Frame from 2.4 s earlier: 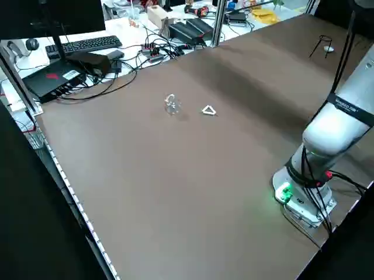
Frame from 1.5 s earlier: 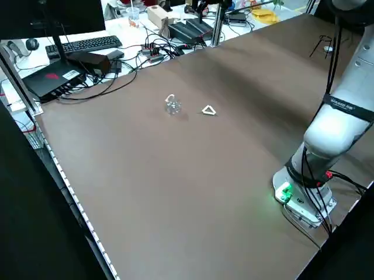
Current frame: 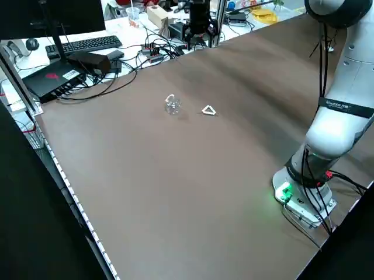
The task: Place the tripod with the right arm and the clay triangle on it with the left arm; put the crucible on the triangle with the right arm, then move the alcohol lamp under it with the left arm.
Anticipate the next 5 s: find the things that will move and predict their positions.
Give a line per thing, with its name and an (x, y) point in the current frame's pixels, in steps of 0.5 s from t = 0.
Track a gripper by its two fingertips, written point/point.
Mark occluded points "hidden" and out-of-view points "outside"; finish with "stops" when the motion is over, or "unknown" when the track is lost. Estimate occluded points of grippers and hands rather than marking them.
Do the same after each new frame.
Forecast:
black metal tripod: (321, 46) (321, 46) (321, 46) (321, 46) (321, 46) (321, 46) (321, 46) (317, 44) (310, 40) (301, 40) (286, 47)
white clay triangle: (209, 111) (209, 111) (209, 111) (209, 111) (209, 111) (209, 111) (208, 110) (211, 98) (215, 83) (220, 69) (225, 58)
left gripper: (189, 50)/(211, 45) (193, 70)/(212, 65) (198, 86)/(212, 80) (203, 101)/(211, 94) (209, 116)/(210, 107) (209, 118)/(210, 112) (208, 116)/(209, 112) (211, 103)/(212, 99) (215, 85)/(216, 81) (220, 69)/(221, 66) (225, 57)/(227, 55)
right gripper: outside outside outside outside (320, 33)/(327, 35) (319, 37)/(324, 38) (320, 37)/(323, 38) (315, 35)/(318, 37) (309, 33)/(312, 34) (299, 33)/(302, 34) (284, 40)/(287, 41)

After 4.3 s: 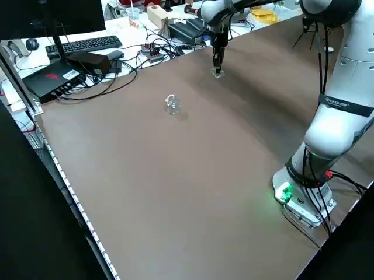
black metal tripod: (306, 38) (291, 44) (280, 51) (276, 57) (271, 63) (269, 67) (270, 68) (270, 69) (268, 69) stops
white clay triangle: (218, 73) (223, 62) (227, 54) (228, 53) (228, 52) (228, 50) (228, 48) stops
left gripper: (218, 73)/(219, 70) (223, 61)/(225, 59) (227, 53)/(229, 51) (227, 52)/(229, 50) (228, 50)/(230, 49) (228, 48)/(230, 47) (228, 46)/(230, 45) (229, 45)/(231, 44) stops
right gripper: (304, 31)/(307, 32) (289, 37)/(292, 39) (278, 44)/(281, 45) (274, 50)/(277, 51) (270, 56)/(273, 57) (268, 60)/(271, 61) (269, 62)/(272, 62) (268, 63)/(271, 63) (266, 63)/(269, 64) (264, 64)/(268, 64) (263, 61)/(271, 62)

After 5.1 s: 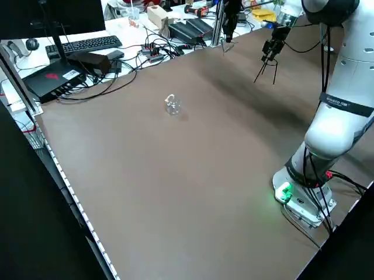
white clay triangle: (227, 46) (242, 43) (257, 41) (271, 38) (274, 41) (276, 43) (276, 46) (276, 50) (275, 53) (274, 56) (273, 58)
left gripper: (227, 43)/(230, 42) (242, 40)/(244, 40) (256, 38)/(258, 38) (270, 36)/(272, 36) (274, 39)/(276, 39) (276, 42)/(278, 42) (275, 44)/(278, 45) (274, 48)/(277, 49) (274, 52)/(276, 53) (273, 55)/(275, 56) (272, 57)/(274, 58)

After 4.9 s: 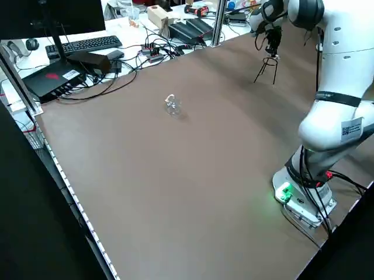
small white crucible: (321, 48) hidden hidden hidden hidden (291, 22) (277, 35) hidden hidden hidden hidden
left gripper: (272, 57)/(275, 57) (271, 58)/(274, 59) (270, 60)/(273, 60) (270, 61)/(273, 61) (263, 58)/(268, 56) (243, 49)/(253, 41) (204, 56)/(217, 48) (178, 71)/(195, 63) (158, 83)/(178, 76) (152, 86)/(173, 80) (146, 89)/(167, 84)
right gripper: outside outside outside outside outside (294, 21)/(296, 23) (281, 34)/(283, 36) (276, 39)/(278, 41) (272, 43)/(275, 45) (272, 48)/(274, 50) (272, 52)/(274, 54)

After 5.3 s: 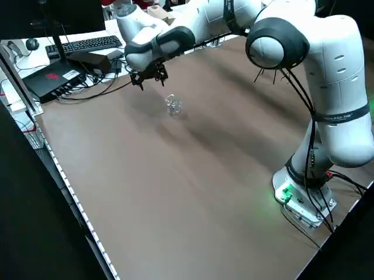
left gripper: (143, 90)/(164, 86) (147, 94)/(167, 90) (152, 97)/(171, 93) (157, 101)/(175, 96) (160, 104)/(178, 98) (163, 106)/(180, 101) (165, 107)/(180, 102) (166, 108)/(179, 103) (173, 104)/(185, 100) (186, 97)/(198, 94) (208, 88)/(220, 85)
right gripper: (272, 55)/(274, 57) (273, 55)/(277, 57) (275, 54)/(280, 56) (277, 52)/(284, 54) (291, 30)/(298, 31) (303, 12)/(309, 13) outside outside outside outside outside

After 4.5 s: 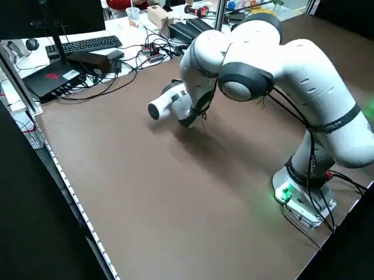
left gripper: (187, 96)/(199, 93) (210, 88)/(221, 85) (231, 79)/(243, 77) (247, 75)/(258, 72) (256, 71)/(267, 69) (259, 68)/(270, 66) (259, 69)/(271, 68) (260, 71)/(271, 69) (260, 72)/(272, 71) stops

